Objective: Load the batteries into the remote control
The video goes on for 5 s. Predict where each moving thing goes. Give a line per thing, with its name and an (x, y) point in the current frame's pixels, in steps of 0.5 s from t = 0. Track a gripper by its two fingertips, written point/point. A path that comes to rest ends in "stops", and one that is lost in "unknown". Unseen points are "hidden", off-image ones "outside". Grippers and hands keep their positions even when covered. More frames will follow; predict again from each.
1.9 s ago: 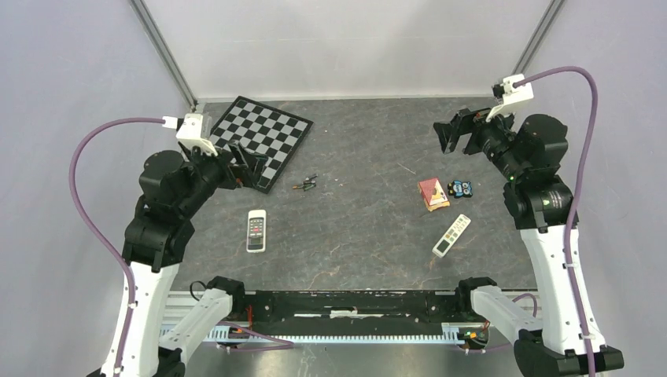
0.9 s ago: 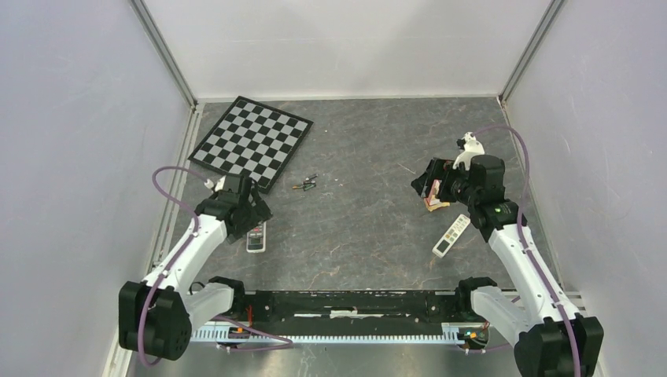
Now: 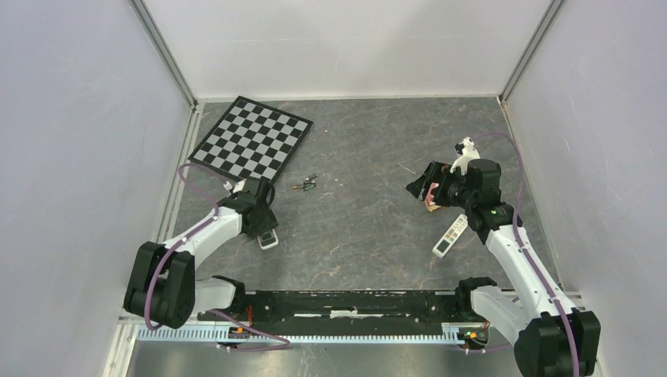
white remote control: (264, 228) (295, 223) (320, 219) (337, 216) (340, 213) (353, 183) (354, 189) (357, 193) (358, 201) (348, 197) (346, 202)
robot's left gripper: (257, 235)/(272, 227) (285, 232)/(300, 227) (325, 220)/(336, 221) (330, 217)/(341, 221) (322, 201)/(343, 211) (342, 190)/(356, 215) (349, 184)/(356, 197) (353, 194)/(355, 198) (357, 202)/(360, 204) (345, 198)/(346, 200) (344, 204)/(345, 206)
robot's right gripper: (408, 186)/(430, 190) (401, 196)/(421, 198) (349, 212)/(364, 210) (338, 198)/(347, 200) (346, 197)/(348, 198) (363, 173)/(366, 175) (364, 178)/(366, 181) (354, 169)/(375, 185) (369, 178)/(384, 167) (365, 196)/(372, 177) (358, 195)/(359, 191)

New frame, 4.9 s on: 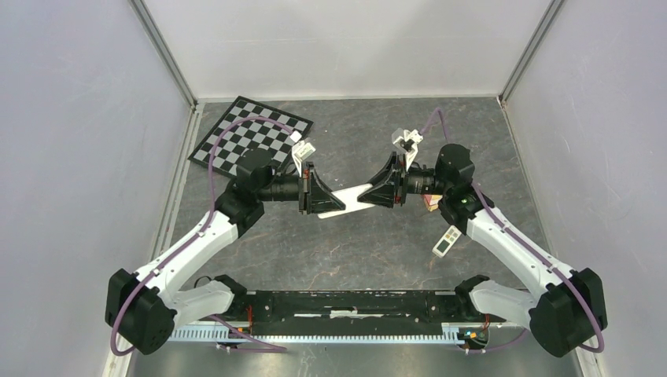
white remote control: (346, 201) (343, 204) (339, 199) (338, 199) (334, 196) (333, 194) (332, 194) (331, 194) (329, 194) (316, 198) (312, 201)
small white battery cover: (367, 194) (366, 199) (362, 193) (361, 192) (356, 188) (354, 187) (353, 187) (352, 187) (353, 185) (359, 188) (354, 203)
robot's left gripper: (345, 203)/(345, 205) (341, 206)/(341, 208) (337, 204)/(337, 205) (335, 200)/(336, 201) (334, 198)/(335, 199) (329, 197)/(331, 197) (330, 197)/(331, 197) (328, 197)/(330, 197) (328, 196)/(330, 196) (316, 201)/(318, 201) (311, 202)/(314, 203)
robot's right gripper: (358, 195)/(359, 189) (358, 198)/(358, 196) (355, 198)/(355, 190) (357, 194)/(357, 191) (357, 191)/(358, 188) (358, 189)/(361, 184) (355, 192)/(358, 184) (354, 190)/(355, 189) (356, 187)/(356, 187) (360, 188)/(360, 188) (354, 205)/(354, 205)

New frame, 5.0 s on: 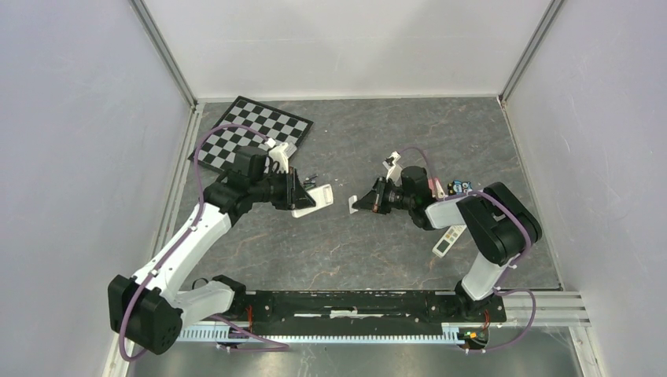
white remote control: (312, 201) (313, 202) (320, 204) (320, 211) (322, 213) (322, 206) (321, 194) (296, 184) (258, 179) (240, 179) (241, 180)
robot's left gripper: (311, 203)/(314, 203) (313, 204)/(316, 205) (320, 208)/(322, 208) (320, 211)/(321, 213) (322, 216)/(322, 219) (322, 208)/(322, 216) (323, 195)/(324, 199) (308, 183)/(310, 184) (249, 182)/(254, 181) (240, 184)/(245, 183) (240, 185)/(245, 184)
robot's right gripper: (354, 205)/(354, 205) (363, 206)/(373, 208) (358, 199)/(369, 183) (342, 208)/(342, 195) (348, 212)/(345, 207) (341, 197)/(341, 197) (342, 187)/(342, 187) (334, 182)/(340, 173) (313, 177)/(328, 176) (310, 182)/(325, 182) (312, 185)/(326, 185)

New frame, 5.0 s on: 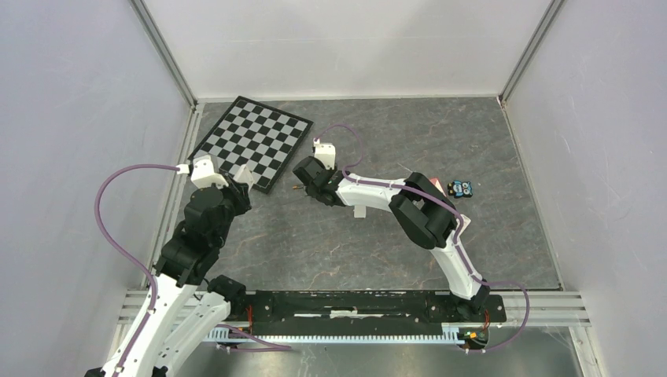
white remote control: (241, 180) (241, 180) (242, 180) (242, 180) (244, 181) (245, 183) (246, 183) (249, 198) (250, 205) stops
small dark battery: (298, 186) (298, 186) (298, 186) (299, 192) (297, 198) (295, 204) (294, 211) (292, 216) stops
small dark battery: hidden hidden hidden hidden (321, 206) (323, 222) (321, 219) hidden hidden hidden hidden
robot's left gripper: (240, 185)/(245, 184) (240, 186)/(245, 184) (241, 186)/(245, 184) (241, 186)/(245, 184) (242, 186)/(247, 185) (244, 186)/(249, 185) (247, 187)/(251, 186) (249, 201)/(253, 200) (253, 208)/(258, 207) stops
robot's right gripper: (312, 185)/(326, 185) (309, 183)/(322, 184) (308, 181)/(320, 181) (310, 184)/(323, 182) (323, 199)/(344, 194) (323, 222)/(337, 220) (322, 218)/(337, 218) (328, 213)/(338, 212) (330, 210)/(335, 209) (328, 212)/(339, 208) (331, 215)/(334, 214)

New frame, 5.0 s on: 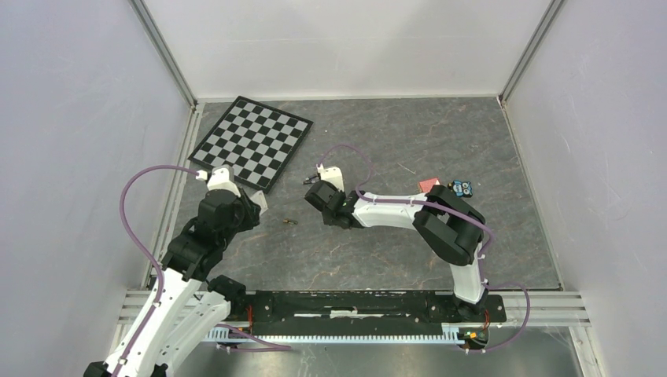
white remote control: (251, 205) (251, 205) (262, 205) (289, 195) (314, 181) stops
small dark battery: hidden hidden hidden (349, 179) (335, 174) stops
robot's left gripper: (253, 208)/(258, 207) (254, 208)/(258, 207) (262, 206)/(266, 205) (292, 195)/(295, 195) (316, 182)/(317, 182) stops
robot's right gripper: (331, 215)/(334, 214) (331, 215)/(336, 214) (339, 216)/(340, 216) (354, 187)/(354, 187) (335, 165)/(335, 165) (332, 159)/(332, 159) (337, 162)/(337, 162) (334, 163)/(334, 163) stops

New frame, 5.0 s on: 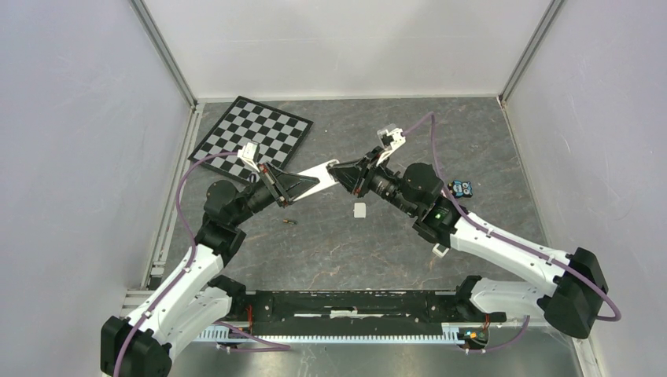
robot's right gripper: (331, 167)/(333, 165) (332, 161)/(332, 161) (335, 158)/(336, 158) (329, 157)/(331, 156) (328, 158)/(331, 157) (324, 158)/(332, 155) (327, 161)/(349, 160) (325, 167)/(340, 172) (323, 163)/(332, 172) (320, 158)/(326, 170) (317, 157)/(321, 167)

